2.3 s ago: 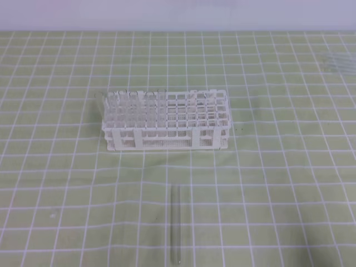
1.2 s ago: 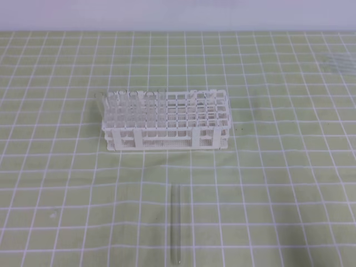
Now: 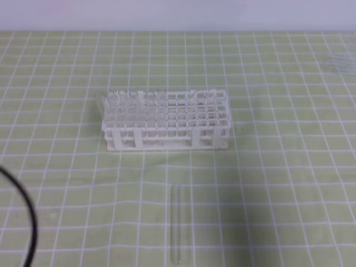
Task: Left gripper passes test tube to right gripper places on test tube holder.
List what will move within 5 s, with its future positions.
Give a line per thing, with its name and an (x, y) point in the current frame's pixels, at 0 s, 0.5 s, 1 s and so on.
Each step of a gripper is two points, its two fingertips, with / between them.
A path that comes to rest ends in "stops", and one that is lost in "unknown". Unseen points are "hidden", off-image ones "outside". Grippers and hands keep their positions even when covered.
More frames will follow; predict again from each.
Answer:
clear glass test tube: (176, 225) (176, 225) (176, 225) (176, 225) (176, 225) (176, 225) (176, 225) (178, 224) (181, 222) (185, 174) (150, 131)
left gripper: outside (102, 184)/(102, 174) (184, 201)/(193, 187) (182, 225)/(205, 216) (166, 227)/(192, 234) (167, 238)/(194, 245) (166, 246)/(190, 254) (169, 248)/(180, 251) (170, 248)/(181, 252) (172, 199)/(183, 202) (130, 168)/(145, 174)
right gripper: outside (353, 199)/(354, 187) (352, 199)/(353, 187) (351, 199)/(352, 188) (350, 198)/(351, 186) (349, 197)/(350, 185) (349, 197)/(350, 185) (349, 197)/(350, 185) (349, 197)/(350, 185) (347, 205)/(348, 192) (331, 174)/(333, 162)

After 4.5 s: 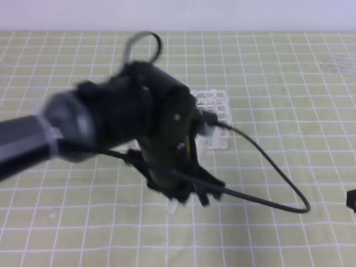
clear glass test tube: (185, 174) (150, 131) (88, 161) (104, 170) (119, 168) (127, 166) (136, 163) (138, 163) (139, 164) (138, 165) (136, 169)
left gripper: (172, 199)/(183, 202) (130, 168)/(145, 174) (93, 193)/(108, 203) (106, 195)/(121, 207) (118, 192)/(133, 204) (127, 189)/(141, 201) (136, 186)/(150, 198) (137, 186)/(151, 197) (138, 186)/(151, 197) (139, 186)/(152, 197) (136, 184)/(156, 201)
right gripper: (347, 205)/(348, 192) (331, 174)/(333, 162) (290, 143)/(292, 129) (233, 118)/(238, 104) (195, 122)/(209, 104) (162, 134)/(188, 109) (129, 145)/(167, 115) (102, 146)/(143, 114) (101, 142)/(131, 117) (109, 135)/(127, 119) (110, 136)/(124, 123)

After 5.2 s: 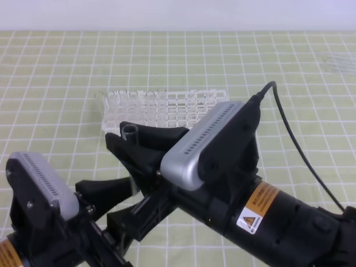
clear glass test tube: (135, 171) (164, 149) (165, 155) (182, 139) (224, 98) (238, 76) (228, 71) (201, 77) (174, 82) (170, 89) (170, 92)
left gripper: (133, 182)/(158, 204) (100, 175)/(125, 200) (63, 220)/(74, 234) (76, 248)/(84, 260) stops
right gripper: (108, 139)/(122, 126) (140, 113)/(155, 103) (141, 121)/(154, 110) (160, 104)/(173, 94) (207, 61)/(222, 53) (224, 38)/(239, 31) (215, 33)/(229, 26) (188, 42)/(200, 36) (161, 52)/(172, 46) (156, 62)/(167, 56) (157, 65)/(167, 59)

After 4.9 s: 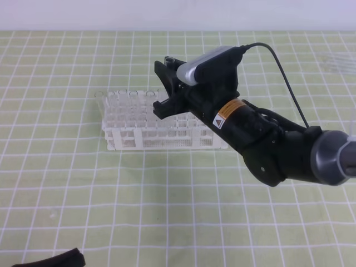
clear glass test tube: (170, 92) (171, 92) (173, 93) (174, 91) (171, 90) (171, 91) (171, 93) (172, 96) (172, 102) (172, 109) (172, 114)
right gripper: (156, 65)/(166, 59) (158, 65)/(168, 59) (160, 66)/(170, 60) (161, 63)/(172, 57) (158, 63)/(168, 58) (157, 65)/(167, 59) (159, 67)/(168, 62) (160, 70)/(169, 65) (203, 74)/(212, 66) (246, 79)/(256, 67) (280, 82)/(290, 68)

